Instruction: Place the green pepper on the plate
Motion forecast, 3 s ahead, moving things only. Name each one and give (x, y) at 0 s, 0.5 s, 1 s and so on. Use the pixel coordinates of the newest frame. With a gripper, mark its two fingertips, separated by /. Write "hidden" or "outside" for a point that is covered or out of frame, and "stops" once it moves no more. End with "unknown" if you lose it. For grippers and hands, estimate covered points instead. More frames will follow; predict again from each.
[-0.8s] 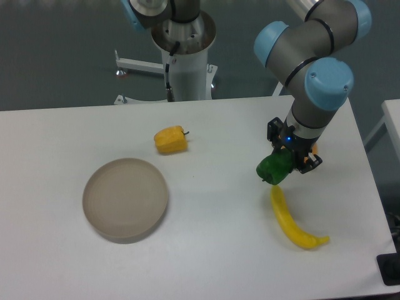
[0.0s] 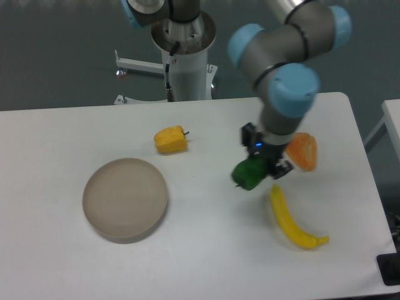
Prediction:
green pepper: (250, 172) (179, 194) (136, 196) (124, 196) stops
gripper: (261, 166)/(261, 166) (184, 191)/(184, 191) (140, 192)/(139, 191) (133, 193)/(123, 182) (138, 200)/(115, 176) (235, 195)/(207, 173) (282, 176)/(257, 151)

